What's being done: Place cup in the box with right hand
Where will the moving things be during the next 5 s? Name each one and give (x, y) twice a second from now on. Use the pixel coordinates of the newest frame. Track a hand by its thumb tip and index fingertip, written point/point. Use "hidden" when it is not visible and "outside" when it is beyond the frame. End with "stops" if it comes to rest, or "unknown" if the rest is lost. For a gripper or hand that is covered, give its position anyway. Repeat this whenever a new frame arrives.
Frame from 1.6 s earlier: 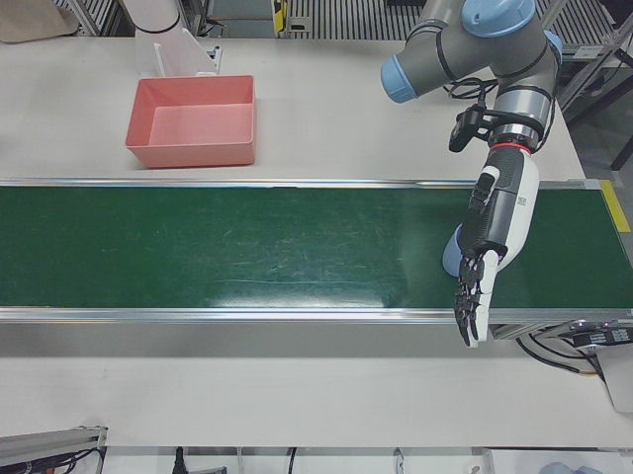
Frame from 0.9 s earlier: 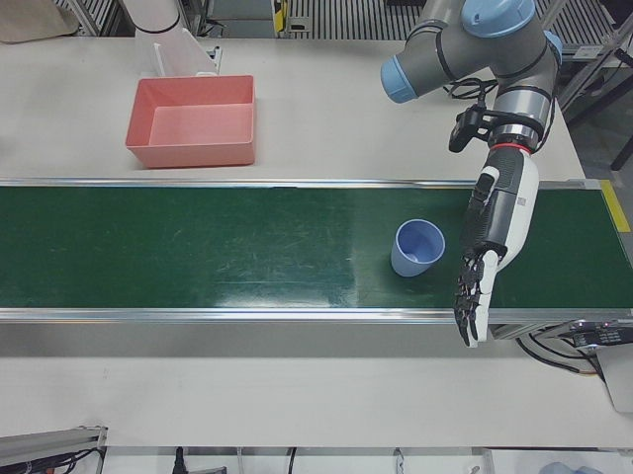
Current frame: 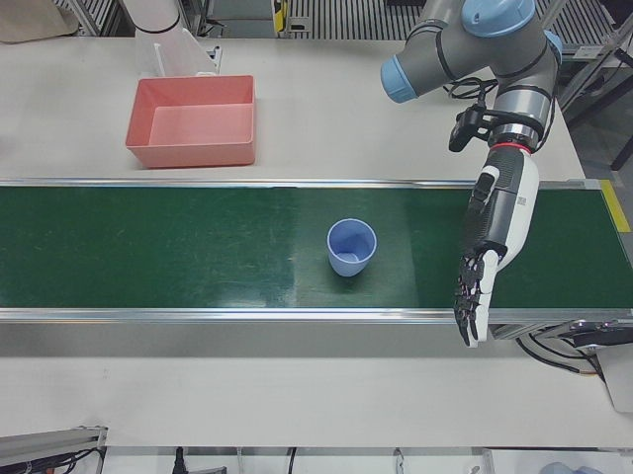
blue plastic cup: (351, 247) (312, 246) (274, 246) (236, 246) (199, 246) (162, 246) (125, 246) (88, 246) (55, 246) (28, 246) (0, 246)

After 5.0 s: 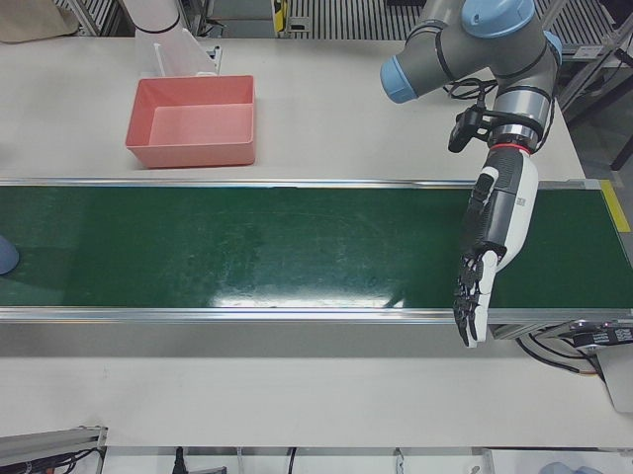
blue plastic cup: (0, 246) hidden hidden hidden hidden hidden hidden hidden hidden hidden (81, 63)

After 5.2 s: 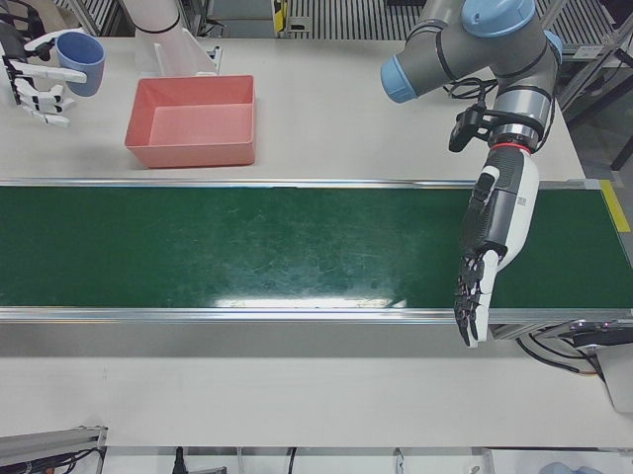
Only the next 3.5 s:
blue plastic cup: (81, 63) (124, 74) (166, 85) (195, 94) (224, 102) (239, 107) stops
left robot hand: (81, 31)/(85, 78) (101, 42)/(117, 87) (122, 53)/(148, 96) outside outside outside outside outside

